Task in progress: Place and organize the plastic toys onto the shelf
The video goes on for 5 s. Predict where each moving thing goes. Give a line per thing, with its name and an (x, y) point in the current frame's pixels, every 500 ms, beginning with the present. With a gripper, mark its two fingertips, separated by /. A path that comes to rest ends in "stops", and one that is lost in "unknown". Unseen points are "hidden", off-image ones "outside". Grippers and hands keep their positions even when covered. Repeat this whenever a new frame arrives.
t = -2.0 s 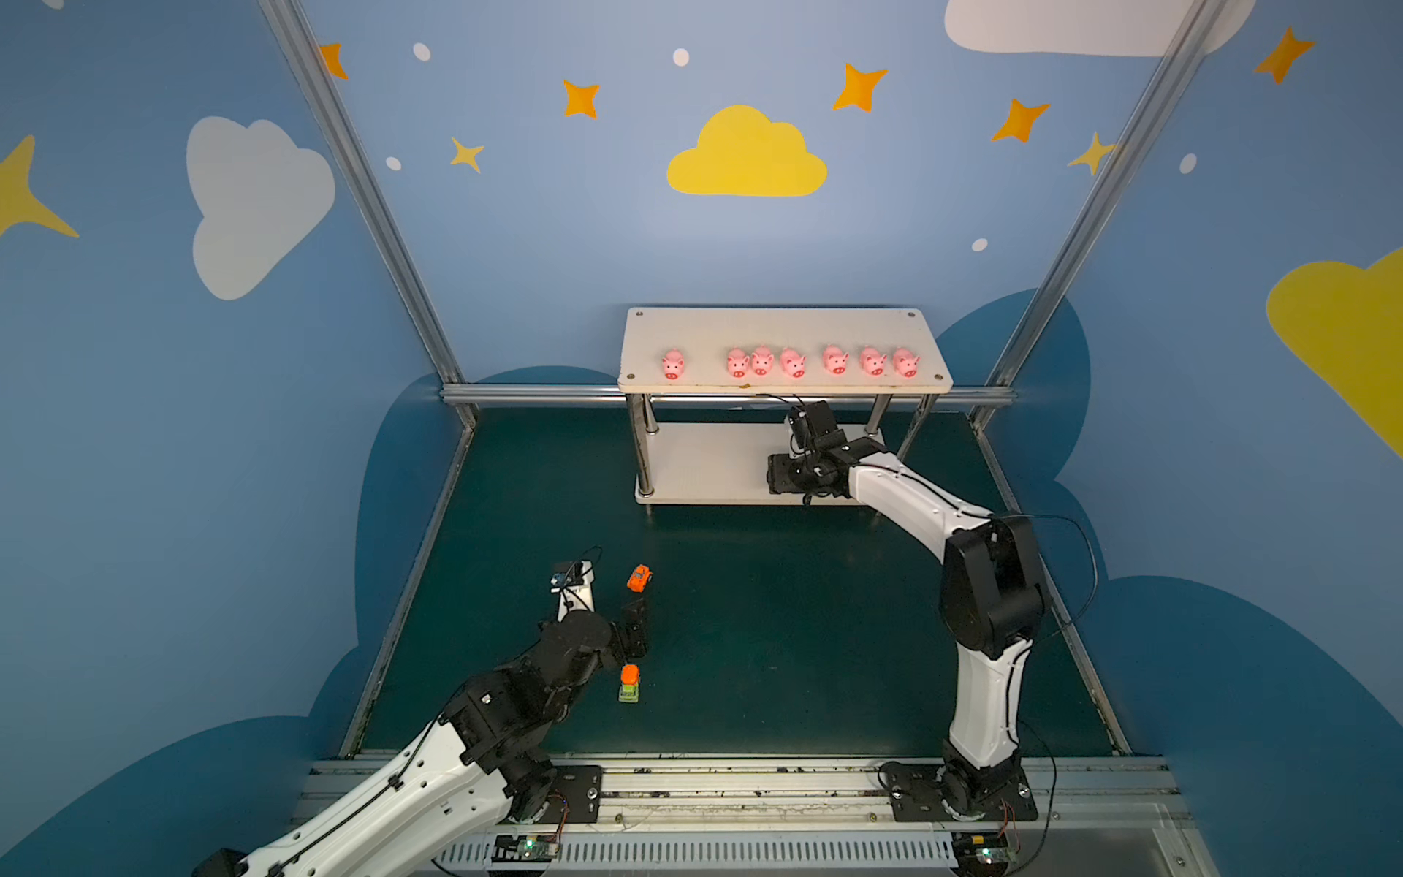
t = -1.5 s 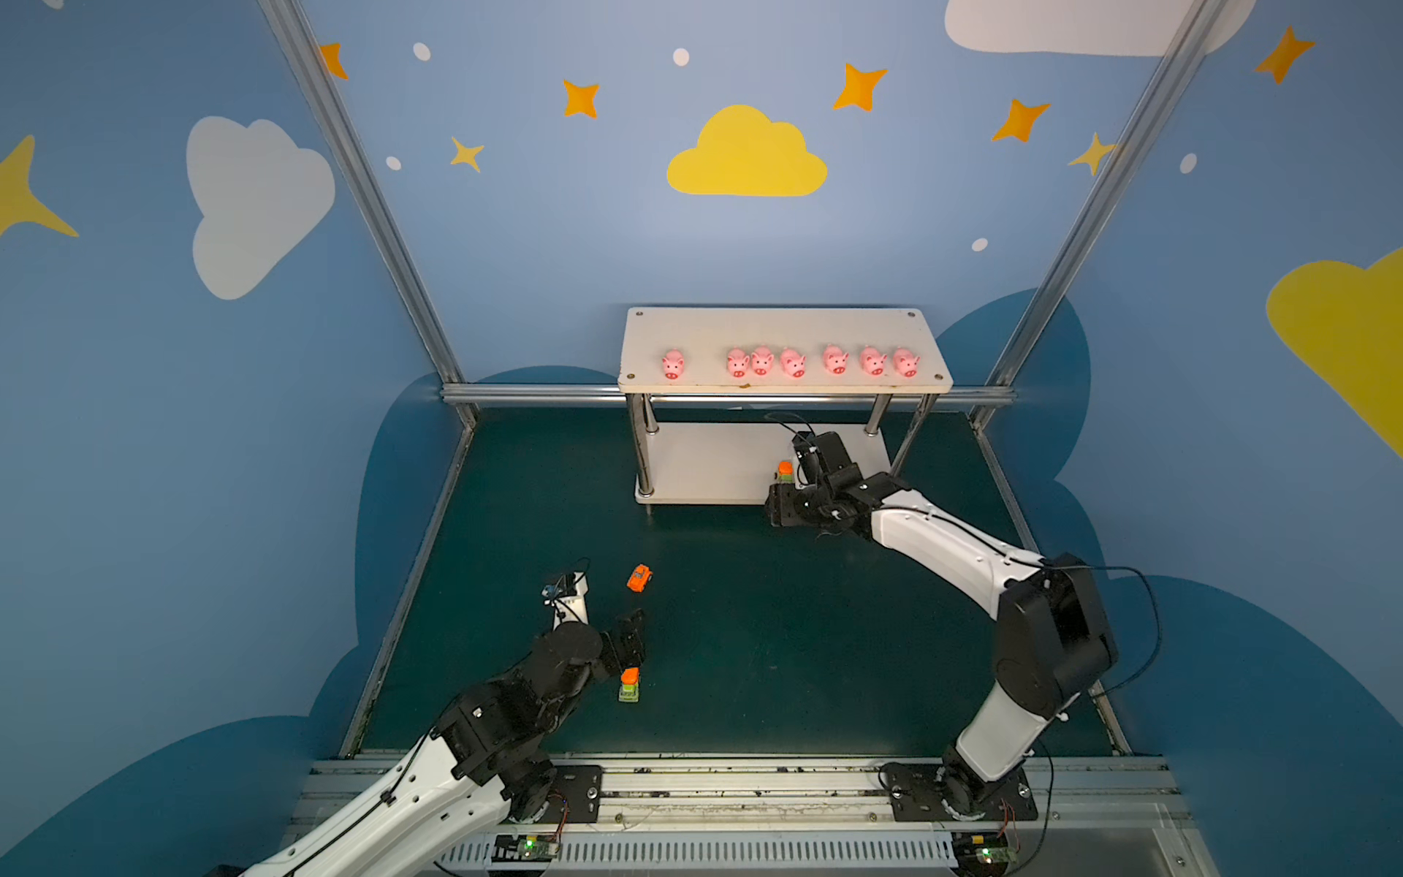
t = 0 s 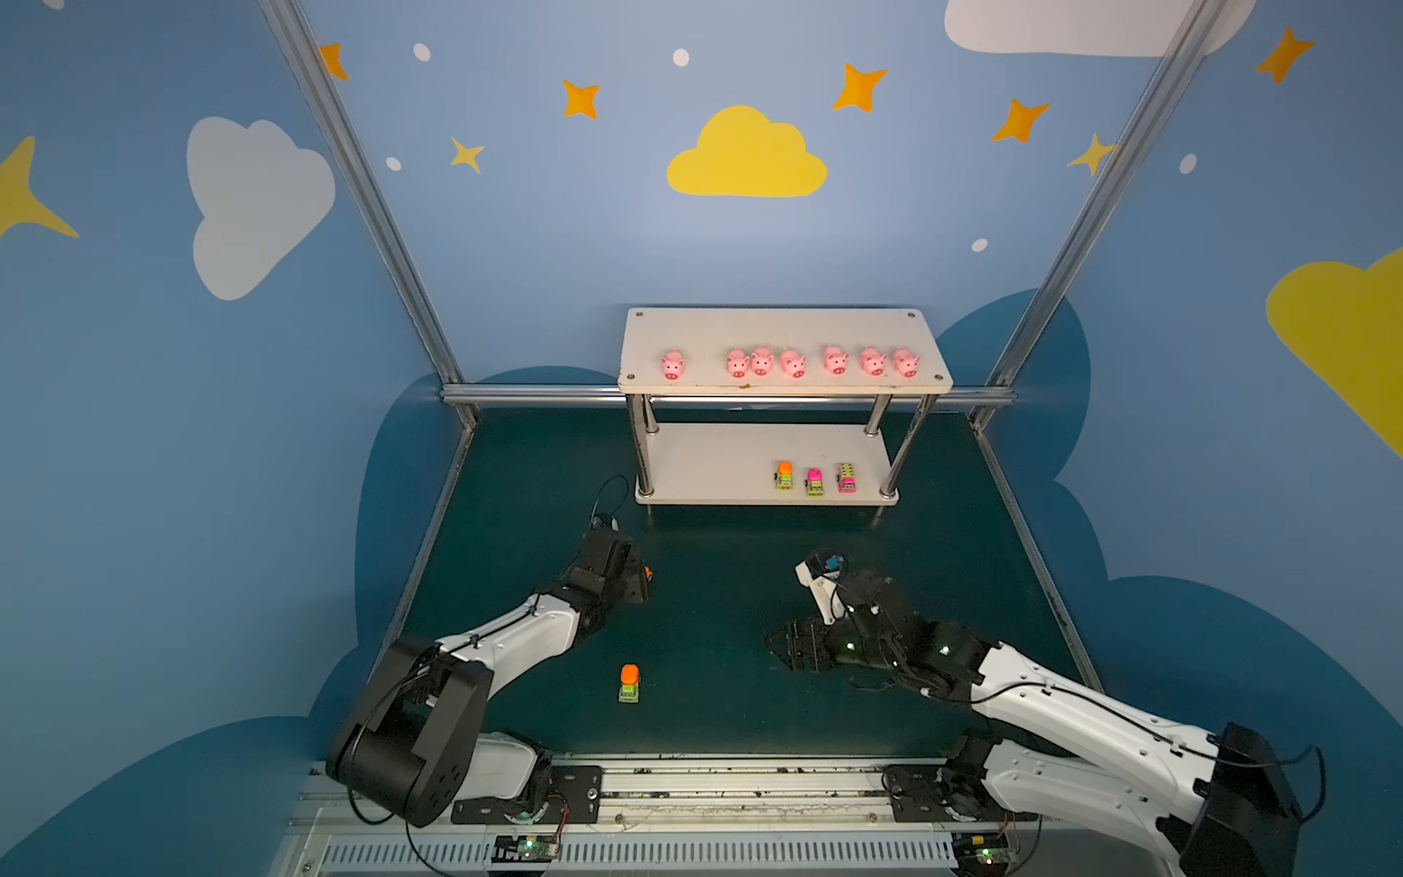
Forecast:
left gripper: (618, 574)/(653, 577) (623, 572)/(651, 577) (628, 576)/(655, 580) (634, 575)/(659, 579) (640, 576)/(663, 580) (652, 568)/(674, 573) (685, 531)/(707, 535) (721, 488)/(743, 490) (739, 476)/(758, 478) (748, 478)/(767, 480) (744, 478)/(771, 482)
right gripper: (772, 660)/(769, 629) (780, 656)/(780, 625) (786, 654)/(786, 623) (794, 659)/(794, 628) (798, 659)/(799, 628) (803, 657)/(804, 626) (815, 657)/(815, 627) (832, 661)/(834, 631) (835, 656)/(837, 627) stops

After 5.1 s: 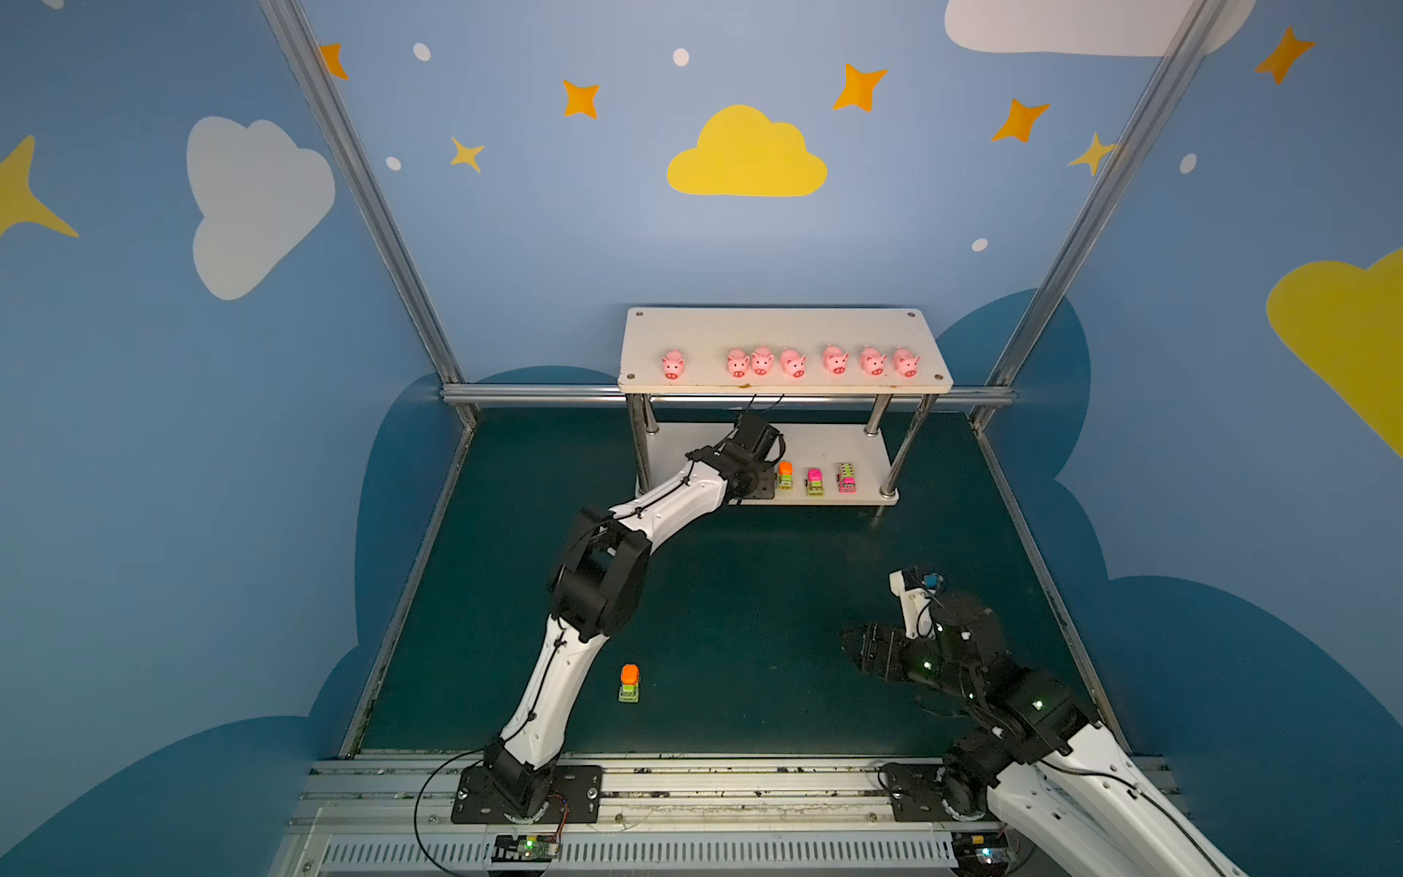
left gripper: (743, 478)/(772, 482) (723, 512)/(754, 517) (704, 546)/(736, 552) (669, 587)/(702, 594) (648, 625)/(683, 631) (627, 662)/(663, 669) (625, 677)/(659, 684) (636, 677)/(665, 684) (646, 664)/(670, 670) (654, 624)/(677, 631) (668, 571)/(690, 576)
right gripper: (844, 658)/(846, 627) (839, 658)/(841, 628) (835, 658)/(837, 629) (820, 656)/(822, 627) (803, 656)/(805, 626) (787, 656)/(787, 625) (782, 655)/(782, 625) (785, 654)/(785, 625) (788, 657)/(789, 628) (793, 656)/(795, 626) (802, 645)/(805, 616)

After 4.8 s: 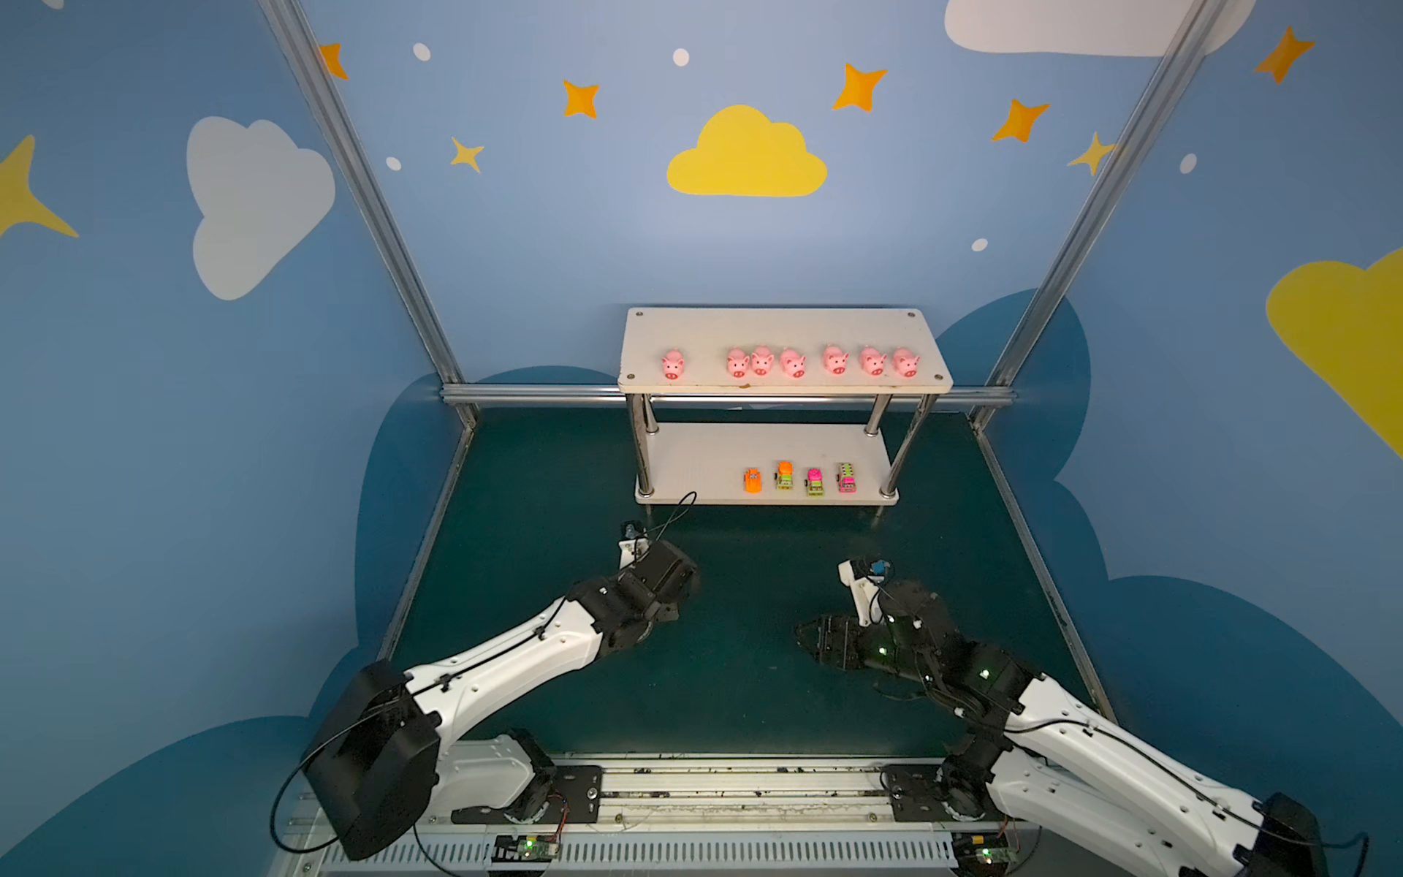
left gripper: (658, 590)/(680, 596) (680, 541)/(701, 544) (694, 496)/(716, 498) (699, 478)/(721, 480) (701, 474)/(723, 476) (695, 469)/(732, 471) (695, 476)/(739, 478) (686, 489)/(730, 491) (645, 531)/(693, 535) (528, 579)/(620, 570) (511, 567)/(599, 553)
right gripper: (798, 649)/(800, 620) (809, 641)/(811, 612) (818, 638)/(821, 610) (822, 636)/(827, 610) (824, 634)/(829, 607) (824, 631)/(829, 605) (829, 625)/(833, 599) (846, 610)/(850, 583) (853, 588)/(855, 561) (848, 574)/(853, 546) (868, 565)/(905, 548)

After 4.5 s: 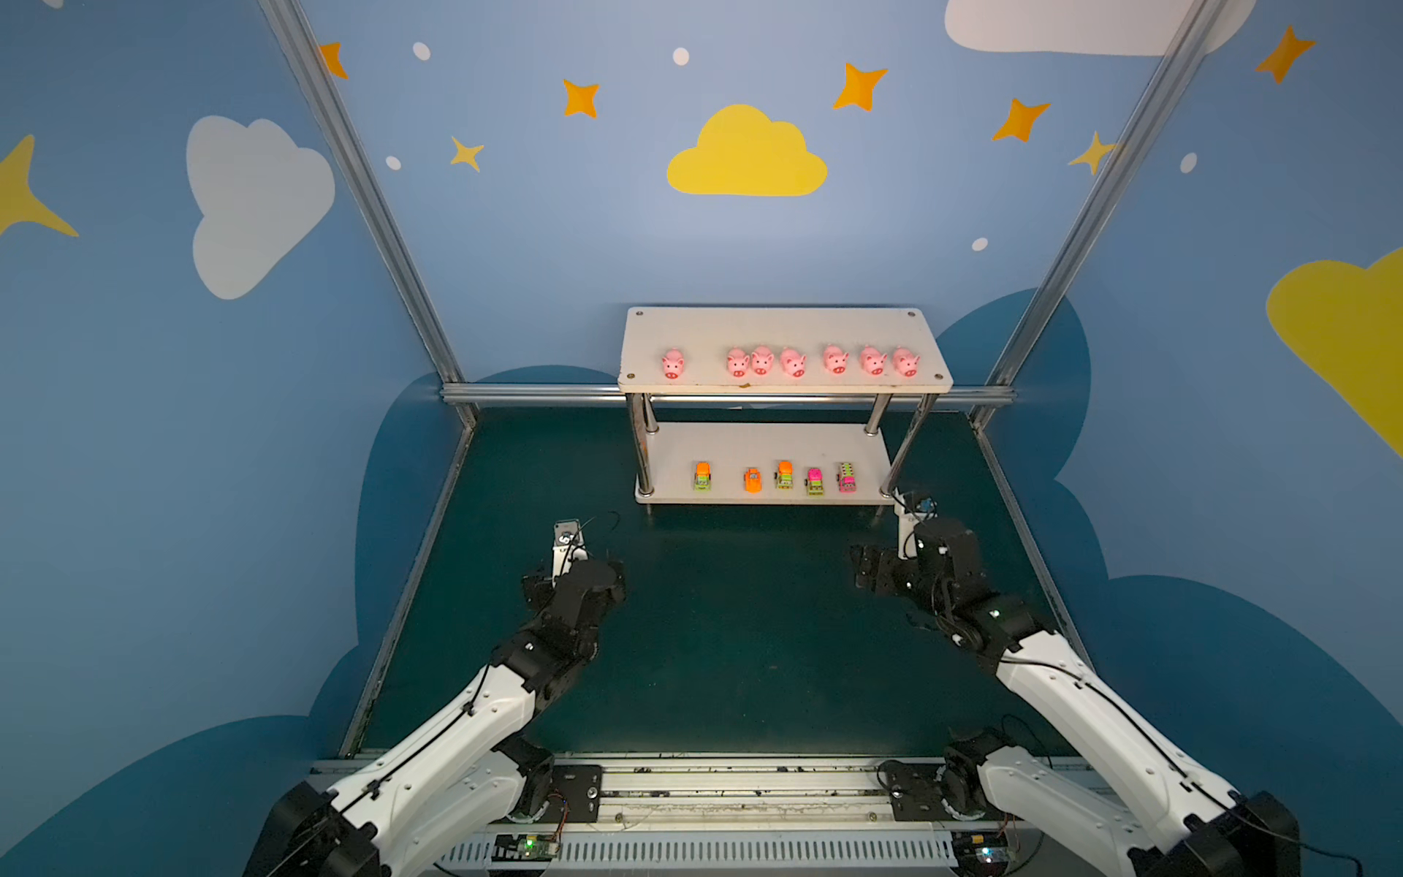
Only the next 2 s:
left gripper: (528, 579)/(620, 570) (511, 567)/(599, 553) (494, 554)/(577, 536) stops
right gripper: (848, 574)/(853, 546) (868, 565)/(905, 548) (888, 556)/(958, 550) (893, 548)/(976, 547) (892, 546)/(976, 546)

